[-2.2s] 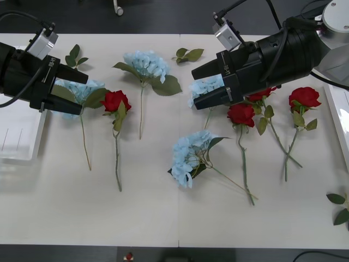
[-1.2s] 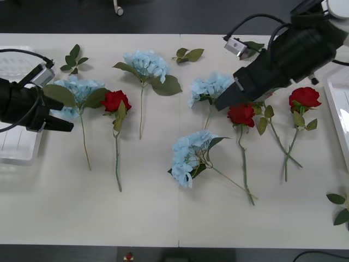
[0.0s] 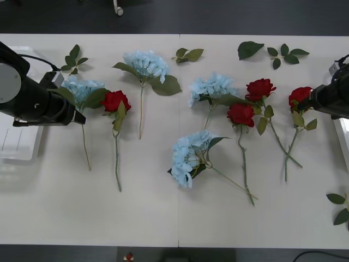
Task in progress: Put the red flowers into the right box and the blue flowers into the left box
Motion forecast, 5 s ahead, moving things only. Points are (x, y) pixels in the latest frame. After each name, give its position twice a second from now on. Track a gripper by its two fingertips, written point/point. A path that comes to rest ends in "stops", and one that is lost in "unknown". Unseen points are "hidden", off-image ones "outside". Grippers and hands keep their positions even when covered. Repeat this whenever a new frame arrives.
blue hydrangea: (79, 108) (79, 108) (79, 108) (80, 108) (76, 95) (69, 74) (19, 50) hidden hidden (7, 92) (8, 98)
red rose: (299, 121) (299, 121) (299, 121) (300, 121) (316, 110) (341, 91) hidden hidden hidden hidden hidden
robot's left gripper: (83, 121)/(55, 121) (89, 126)/(62, 125) (99, 130)/(72, 129) (99, 135)/(78, 133) (90, 131)/(89, 131) (79, 107)/(79, 107) (16, 76)/(15, 76) outside outside outside (3, 109)/outside
robot's right gripper: (301, 108)/(330, 117) (289, 115)/(317, 122) (283, 122)/(310, 129) (293, 124)/(300, 126) (295, 121)/(296, 121) (337, 95)/(338, 95) outside outside outside outside (303, 99)/(332, 88)

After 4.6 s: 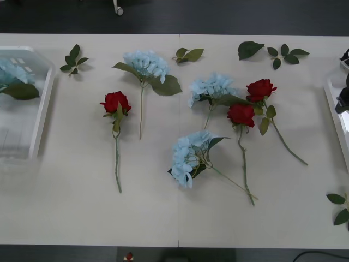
red rose: (270, 112) (270, 112) (270, 112) (270, 112) (269, 113) (270, 112) (273, 111) (279, 105) (306, 110) (301, 115) (298, 118)
red rose: (117, 126) (117, 126) (117, 126) (117, 126) (117, 126) (117, 126) (117, 126) (117, 126) (117, 126) (119, 125) (121, 118)
robot's left gripper: outside (6, 106)/outside (4, 87)/outside (52, 121)/(21, 122) (90, 130)/(58, 132) (119, 129)/(89, 132) (131, 132)/(102, 133) (131, 136)/(103, 136) (136, 138)/(109, 139) (124, 139)/(121, 139) (120, 131)/(120, 131)
robot's right gripper: (340, 110)/outside (293, 101)/(321, 91) (263, 110)/(288, 100) (261, 112)/(286, 104) (263, 118)/(287, 109) (264, 119)/(281, 113) (272, 116)/(273, 116) (276, 109)/(276, 109) (307, 103)/(316, 101) (302, 124)/(327, 116) (294, 119)/(318, 112)

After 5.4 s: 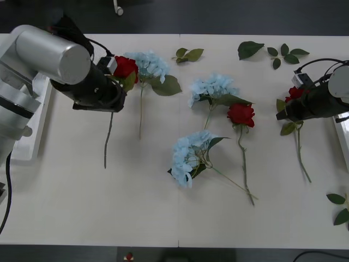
red rose: (118, 94) (130, 71) (139, 45) (141, 39) (145, 41) stops
robot's left gripper: (116, 108)/(115, 108) (129, 88)/(129, 88) (142, 55)/(142, 55) (145, 50)/(145, 50) (149, 52)/(149, 52) stops
robot's right gripper: (279, 117)/(303, 113) (285, 117)/(308, 113) (291, 116)/(295, 116) (299, 113)/(299, 113) outside outside outside outside outside (301, 99)/(307, 85) (257, 124)/(256, 112)

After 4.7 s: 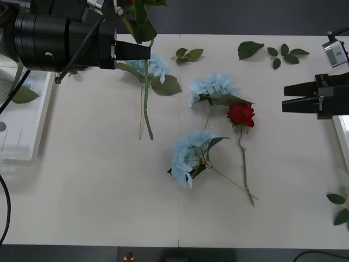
red rose: (145, 41) (145, 41) (145, 41) (145, 41) (146, 41) (152, 42) (157, 43) (206, 46) (266, 49) (326, 53) hidden
robot's left gripper: (149, 52)/(149, 52) (149, 52)/(149, 52) (149, 52)/(149, 52) (149, 52)/(149, 52) (149, 52)/(149, 52) (149, 52)/(149, 52) (151, 51)/(148, 53) (151, 52)/(147, 55) (134, 58)/(119, 57) (139, 79)/(111, 84) (138, 90)/(110, 90)
robot's right gripper: (283, 104)/(284, 91) (233, 127)/(233, 114) (183, 128)/(188, 116) (134, 117)/(146, 106) (119, 108)/(127, 102) (122, 107)/(122, 106) (128, 106)/(129, 105) (156, 100)/(157, 100) (245, 94)/(245, 94) (327, 110)/(327, 110) outside

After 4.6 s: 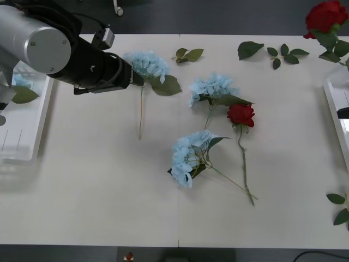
red rose: (338, 54) hidden hidden hidden hidden (346, 105) (346, 105) hidden hidden (346, 105) (346, 105)
blue hydrangea: (147, 82) (147, 82) (147, 82) (147, 82) (147, 82) (147, 82) (150, 81) (132, 56) (87, 43) (26, 47) (2, 69)
robot's left gripper: (140, 82)/(112, 87) (140, 92)/(112, 92) (152, 94)/(124, 95) (156, 99)/(129, 99) (156, 103)/(130, 103) (149, 104)/(138, 103) (144, 105)/(144, 105) (127, 78)/(127, 78) (63, 61)/(62, 61) outside outside
robot's right gripper: (341, 115)/(341, 114) outside outside outside outside (344, 115)/outside (292, 105)/(311, 103) (255, 114)/(277, 115) (239, 136)/(262, 137) (228, 140)/(251, 139) (231, 140)/(254, 140)

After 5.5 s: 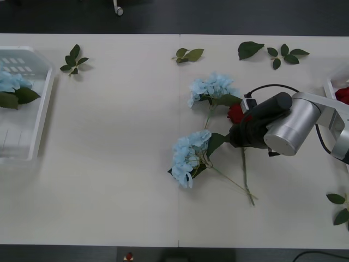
red rose: (242, 138) (242, 138) (244, 136) (246, 135) (278, 116) (324, 90) hidden hidden hidden hidden hidden
blue hydrangea: (215, 100) (215, 100) (214, 100) (208, 99) stops
robot's left gripper: outside outside outside outside (7, 75)/outside (52, 96)/(51, 69) (84, 112)/(85, 86) (100, 119)/(101, 93) stops
robot's right gripper: (227, 139)/(250, 139) (229, 141)/(250, 140) (240, 140)/(241, 140) (241, 141)/(241, 141) (275, 125)/(275, 125) (345, 89)/(345, 89) outside outside outside outside (299, 95)/(320, 79)

